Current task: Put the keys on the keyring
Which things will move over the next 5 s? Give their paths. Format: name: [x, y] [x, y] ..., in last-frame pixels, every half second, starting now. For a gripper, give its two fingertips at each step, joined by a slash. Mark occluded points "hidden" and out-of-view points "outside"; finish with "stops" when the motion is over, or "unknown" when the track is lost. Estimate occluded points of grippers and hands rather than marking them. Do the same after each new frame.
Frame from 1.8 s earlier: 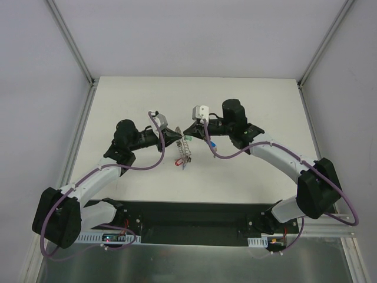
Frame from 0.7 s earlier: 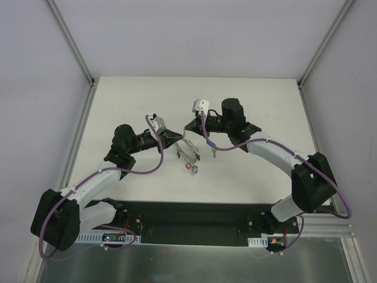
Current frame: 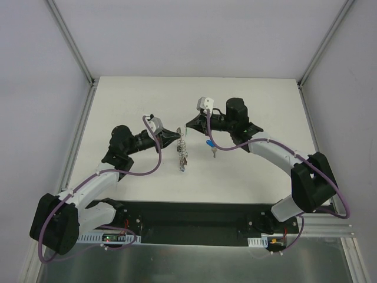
metal keyring disc with keys: [182, 147] [181, 144] [182, 145] [182, 147] [183, 147] [183, 147] [183, 147] [183, 148] [183, 145] [182, 133] [178, 153]
key with green tag: [187, 130] [187, 129] [187, 132] [187, 134] [187, 136] [187, 137] [187, 138] [188, 135] [191, 127] [198, 103] [204, 118]
robot's left gripper: [180, 134]/[181, 134] [180, 133]/[180, 133] [179, 132]/[180, 133] [180, 134]/[180, 134] [180, 134]/[180, 134] [180, 134]/[181, 135] [181, 135]/[181, 136] [182, 138]/[182, 139] [180, 136]/[180, 136] [177, 122]/[178, 123] [174, 168]/[174, 169]
robot's right gripper: [186, 124]/[186, 124] [186, 125]/[186, 125] [187, 127]/[187, 127] [187, 130]/[187, 130] [186, 132]/[186, 132] [186, 133]/[186, 133] [186, 134]/[186, 134] [185, 136]/[185, 136] [191, 123]/[191, 123] [199, 96]/[199, 96] [205, 121]/[205, 121]

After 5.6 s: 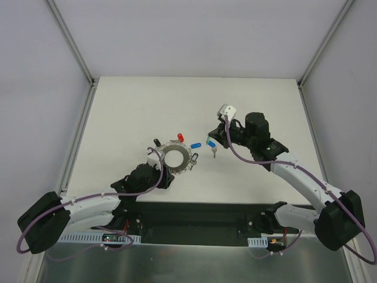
metal keyring disc with keys: [174, 157] [174, 157] [174, 157] [175, 157] [175, 157] [175, 157] [175, 157] [175, 157] [173, 154] [169, 149] [165, 147]
key with green tag: [209, 139] [211, 141] [213, 143] [214, 143] [214, 143] [214, 144] [214, 144] [213, 146] [213, 146] [212, 146] [210, 127]
robot's left gripper: [167, 172]/[174, 175] [169, 167]/[177, 168] [168, 172]/[171, 172] [171, 173]/[174, 173] [172, 173]/[175, 173] [173, 173]/[176, 173] [171, 172]/[174, 172] [171, 171]/[172, 171] [164, 170]/[164, 169] [164, 159]/[165, 159] [168, 132]/[168, 132]
robot's right gripper: [209, 134]/[209, 134] [213, 137]/[213, 137] [215, 138]/[215, 138] [215, 138]/[215, 138] [215, 138]/[215, 138] [214, 139]/[214, 139] [214, 139]/[214, 139] [213, 140]/[213, 140] [213, 140]/[213, 140] [212, 141]/[212, 141] [211, 118]/[211, 118]

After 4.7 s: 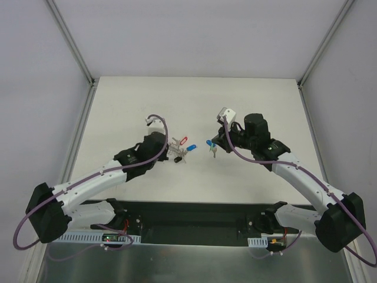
metal keyring disc with keys: [168, 148] [175, 142] [185, 140] [178, 146] [181, 146] [182, 148] stops
key with green tag: [212, 146] [208, 121] [200, 118] [194, 129] [191, 135] [188, 139] stops
robot's left gripper: [164, 148]/[165, 148] [177, 127]/[178, 127] [179, 137]/[179, 137] [178, 139]/[179, 140] [177, 137]/[177, 138] [180, 138]/[180, 138] [181, 139]/[181, 140] stops
robot's right gripper: [212, 140]/[212, 140] [209, 104]/[209, 104] [200, 110]/[200, 110] [191, 124]/[191, 124] [190, 130]/[190, 130] [187, 135]/[187, 135] stops

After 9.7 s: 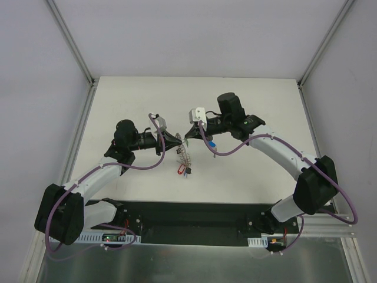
metal keyring disc with keys: [183, 150] [182, 148] [179, 145] [168, 139] [164, 136] [157, 133] stops
key with green tag: [186, 141] [185, 142] [186, 124] [210, 132] [238, 166] [230, 176] [215, 176] [209, 174] stops
robot's left gripper: [182, 141]/[182, 141] [182, 138]/[182, 138] [178, 135]/[178, 136] [165, 127]/[166, 127] [160, 125]/[161, 125] [152, 120]/[153, 120] [148, 118]/[148, 118] [148, 118]/[149, 118] stops
robot's right gripper: [185, 137]/[185, 137] [183, 139]/[183, 139] [185, 122]/[185, 122] [206, 121]/[206, 121] [244, 163]/[244, 163] [229, 175]/[229, 175] [208, 171]/[208, 171] [202, 170]/[204, 168] [203, 169]/[207, 165] [202, 168]/[206, 166] [202, 169]/[205, 167]

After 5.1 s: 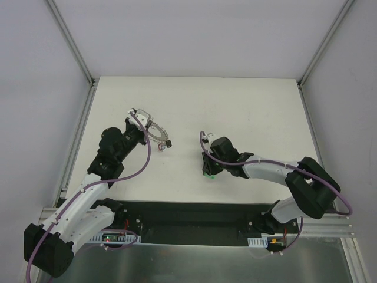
metal keyring disc with keys: [157, 133] [157, 133] [158, 134] [158, 134] [158, 133] [163, 136] [169, 141] [175, 147] [177, 151] stops
key with green tag: [209, 174] [209, 174] [209, 175] [208, 174] [207, 173] [203, 148] [200, 125] [194, 126] [193, 136] [190, 138] [188, 139]
robot's left gripper: [151, 119]/[152, 120] [152, 120]/[152, 120] [152, 120]/[153, 121] [153, 120]/[153, 121] [153, 120]/[153, 121] [159, 124]/[159, 124] [164, 128]/[164, 128] [173, 137]/[173, 138] [176, 142]/[176, 143] [178, 139]/[178, 140] [179, 139]/[179, 139]
robot's right gripper: [203, 170]/[205, 169] [202, 169]/[204, 168] [203, 171]/[205, 170] [203, 171]/[203, 171] [205, 169]/[205, 169] [202, 119]/[202, 119] [202, 95]/[202, 95] [196, 124]/[196, 124] [193, 133]/[193, 133] [190, 135]/[190, 135] [188, 136]/[188, 136]

